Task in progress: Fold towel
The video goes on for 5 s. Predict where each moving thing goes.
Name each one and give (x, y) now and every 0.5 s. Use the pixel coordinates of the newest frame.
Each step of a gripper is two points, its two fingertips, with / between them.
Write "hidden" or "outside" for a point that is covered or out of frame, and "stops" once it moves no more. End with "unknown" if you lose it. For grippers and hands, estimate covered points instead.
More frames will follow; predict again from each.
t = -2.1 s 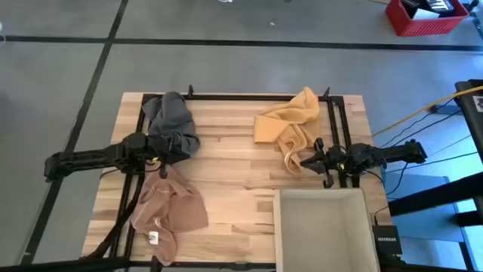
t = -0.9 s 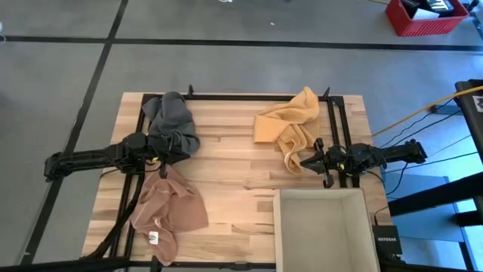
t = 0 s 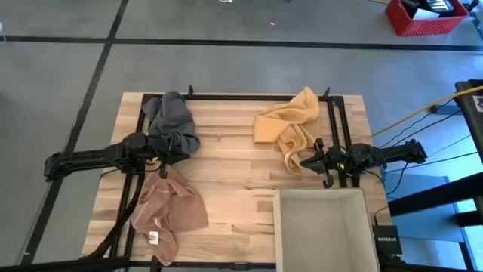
beige fabric storage box: (325, 233) (325, 233) (325, 233) (325, 233) (325, 233) (325, 233) (325, 233) (323, 233) (309, 222) (292, 209) (260, 179)
robot's left gripper: (191, 158)/(191, 158) (188, 150)/(188, 151) (197, 146)/(197, 146) (246, 167)/(246, 167) (283, 188)/(283, 188) (295, 185)/(295, 185) (288, 180)/(288, 189) (284, 180)/(284, 187) (282, 180)/(282, 180) (258, 163)/(258, 163) (219, 141)/(219, 141)
robot's right gripper: (300, 165)/(300, 164) (303, 161)/(303, 160) (304, 152)/(303, 151) (304, 152)/(304, 151) (303, 156)/(302, 155) (300, 161)/(300, 160) (299, 161)/(299, 160) (301, 160)/(301, 159) (321, 147)/(320, 145) (332, 141)/(331, 140) (327, 144)/(326, 143)

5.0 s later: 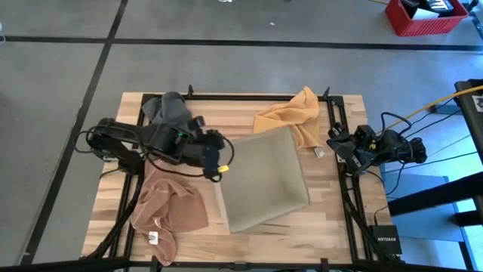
beige fabric storage box: (260, 179) (242, 156) (232, 130) (231, 119) (231, 117) stops
yellow towel: (291, 128) (291, 128) (294, 128) (295, 128) (296, 128) (296, 128) (296, 128) (296, 128) (295, 132) (293, 145) (290, 161)
robot's left gripper: (219, 141)/(219, 141) (209, 114)/(209, 114) (203, 90)/(203, 90) (210, 71)/(211, 72) (208, 68)/(214, 77) (246, 153)/(246, 164) (248, 168)/(248, 175) (249, 173)/(249, 179) (248, 173)/(248, 180) (245, 157)/(246, 163) (240, 138)/(243, 143)
robot's right gripper: (327, 144)/(326, 143) (317, 145)/(316, 144) (312, 147)/(312, 146) (311, 147)/(311, 146) (307, 153)/(307, 151) (294, 172)/(292, 168) (291, 180)/(291, 172) (294, 167)/(296, 159) (287, 174)/(290, 168) (294, 212)/(294, 205) (299, 237)/(298, 229)

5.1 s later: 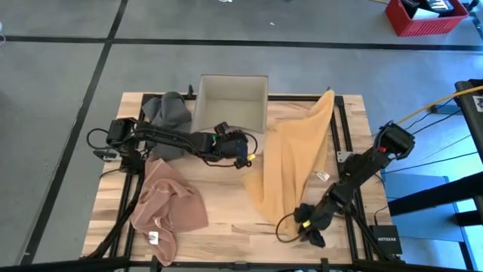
yellow towel: (290, 165) (290, 171) (290, 172) (290, 172) (290, 172) (290, 172) (290, 172) (290, 173) (291, 174) stops
robot's left gripper: (240, 136)/(243, 140) (252, 168)/(252, 174) (246, 190)/(244, 196) (243, 180)/(240, 188) (244, 186)/(243, 188) (238, 199)/(238, 200) stops
robot's right gripper: (302, 243)/(300, 236) (293, 240)/(291, 231) (285, 224)/(284, 214) (284, 223)/(284, 214) (284, 223)/(284, 214) (300, 243)/(298, 234) (294, 257)/(291, 247) (290, 249)/(288, 240) (299, 238)/(300, 229) (325, 247)/(325, 238) (327, 249)/(324, 240)

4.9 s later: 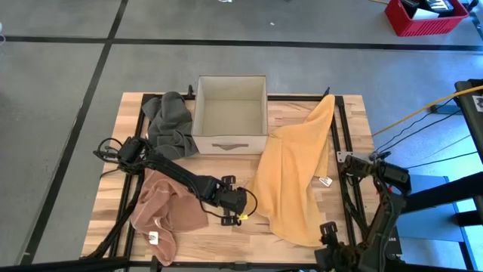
yellow towel: (291, 177) (291, 177) (291, 177) (288, 181) (284, 203) (274, 182) (266, 163) (266, 153) (271, 181) (271, 194) (264, 176)
robot's left gripper: (239, 203)/(239, 203) (238, 203)/(238, 203) (239, 202)/(239, 202) (243, 209)/(243, 209) (240, 172)/(240, 173) (214, 127)/(214, 127) (180, 98)/(180, 98) (164, 99)/(164, 100) (136, 202)/(136, 203) (131, 153)/(131, 154) (173, 107)/(173, 107)
robot's right gripper: (324, 249)/(322, 240) (326, 244)/(323, 236) (319, 234)/(319, 233) (312, 235)/(312, 235) (321, 224)/(321, 224) (353, 158)/(353, 158) (372, 111)/(372, 110) (377, 108)/(377, 107) (389, 183)/(389, 182) (401, 158)/(401, 157) (354, 118)/(355, 117)

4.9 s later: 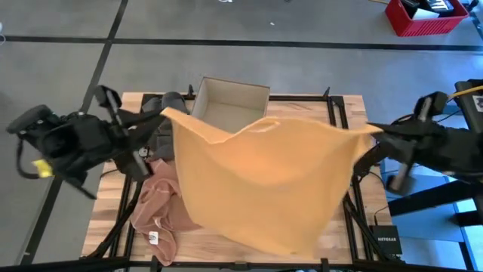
yellow towel: (263, 180) (266, 159) (263, 165) (261, 177) (261, 183) (260, 190) (262, 192) (262, 192) (262, 218) (262, 224) (263, 200)
robot's left gripper: (168, 111)/(168, 112) (200, 102)/(200, 103) (205, 124)/(205, 125) (206, 147)/(206, 147) (205, 170)/(205, 170) (213, 183)/(213, 183) (222, 196)/(222, 197) (218, 199)/(218, 199) (217, 229)/(217, 229) (223, 235)/(223, 235) (218, 155)/(219, 155)
robot's right gripper: (361, 124)/(362, 124) (348, 102)/(348, 101) (328, 135)/(329, 134) (319, 154)/(319, 153) (313, 171)/(313, 171) (308, 184)/(308, 183) (311, 193)/(311, 192) (302, 198)/(303, 198) (303, 234)/(304, 234) (308, 241)/(308, 241) (311, 162)/(311, 161)

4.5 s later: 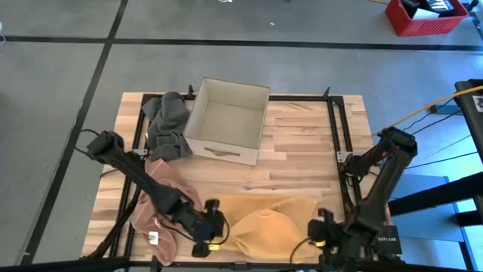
yellow towel: (262, 224) (263, 200) (264, 175) (262, 187) (263, 176) (261, 184) (261, 198) (262, 190) (262, 187) (261, 193) (262, 196)
robot's left gripper: (223, 235)/(223, 235) (218, 155)/(219, 155) (207, 111)/(207, 112) (209, 153)/(209, 153) (205, 129)/(205, 129) (208, 146)/(208, 146) (203, 191)/(203, 191) (213, 154)/(213, 154) (214, 139)/(214, 140) (209, 156)/(209, 156) (207, 200)/(207, 200)
robot's right gripper: (308, 241)/(308, 241) (311, 162)/(311, 161) (322, 118)/(322, 118) (308, 155)/(308, 155) (318, 124)/(318, 124) (314, 149)/(314, 149) (316, 187)/(316, 187) (319, 146)/(319, 146) (323, 140)/(323, 140) (316, 165)/(316, 165) (323, 202)/(323, 202)

